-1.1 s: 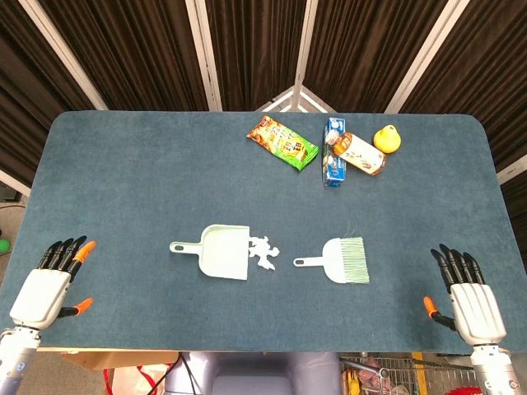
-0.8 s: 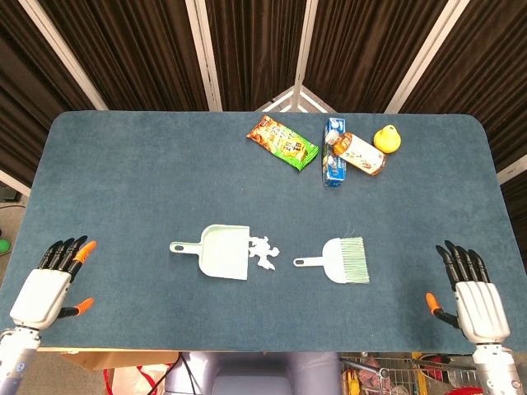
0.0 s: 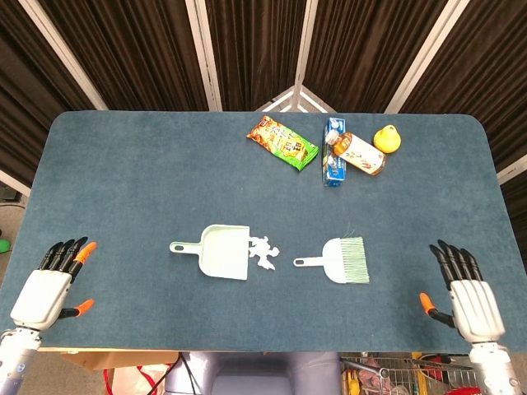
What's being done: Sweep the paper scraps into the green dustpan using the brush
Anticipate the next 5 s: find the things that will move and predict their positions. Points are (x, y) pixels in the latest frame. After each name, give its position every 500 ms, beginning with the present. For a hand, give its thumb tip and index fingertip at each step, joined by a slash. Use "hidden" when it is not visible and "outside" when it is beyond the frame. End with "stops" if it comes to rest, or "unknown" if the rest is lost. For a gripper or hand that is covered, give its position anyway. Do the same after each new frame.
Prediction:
small green brush: (339, 261) (339, 261) (339, 261) (339, 261) (340, 261) (341, 262) (334, 256) (326, 247) (325, 242) (329, 241) (333, 240)
left robot hand: (93, 301)/(95, 244) (93, 301)/(96, 244) (94, 301)/(97, 243) (94, 300)/(97, 243) (93, 300)/(96, 243) (93, 300)/(96, 242) (94, 299)/(98, 241) (102, 287)/(109, 230) (130, 266)/(140, 221) (161, 260)/(169, 232) (177, 263)/(185, 235)
right robot hand: (422, 294)/(430, 245) (366, 271)/(359, 235) (320, 275)/(312, 250) (306, 272)/(299, 251) (308, 271)/(303, 253) (311, 271)/(308, 257) (308, 263)/(306, 249) (307, 249)/(306, 235) (312, 240)/(313, 226) (317, 238)/(318, 224) (322, 236)/(324, 222)

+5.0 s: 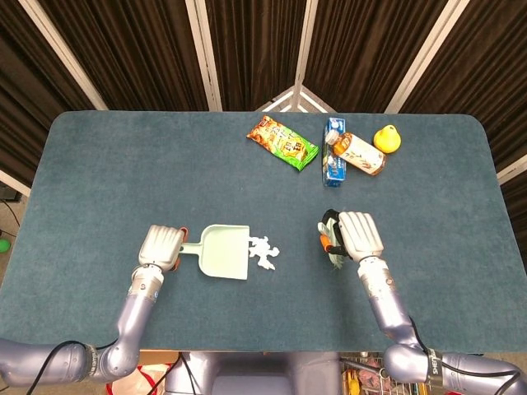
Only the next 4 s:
green dustpan: (217, 251) (217, 251) (219, 253) (226, 256) (231, 258) stops
small green brush: (333, 240) (335, 241) (321, 248) (292, 256) (260, 260) (276, 248) (307, 235) (329, 228) (370, 224)
white paper scraps: (263, 252) (263, 252) (263, 252) (262, 253) (245, 256) (232, 260) stops
left robot hand: (177, 263)/(185, 235) (185, 263)/(194, 236) (187, 261)/(194, 235) (194, 262)/(201, 237) (200, 265)/(208, 239) (202, 266)/(209, 240) (195, 263)/(202, 230) (184, 256)/(191, 212) (156, 262)/(161, 208)
right robot hand: (322, 236)/(324, 222) (324, 237)/(324, 223) (309, 246)/(310, 232) (278, 258)/(279, 243) (252, 256)/(252, 242) (270, 243)/(270, 229) (302, 233)/(302, 219) (327, 227)/(328, 213) (366, 227)/(366, 214)

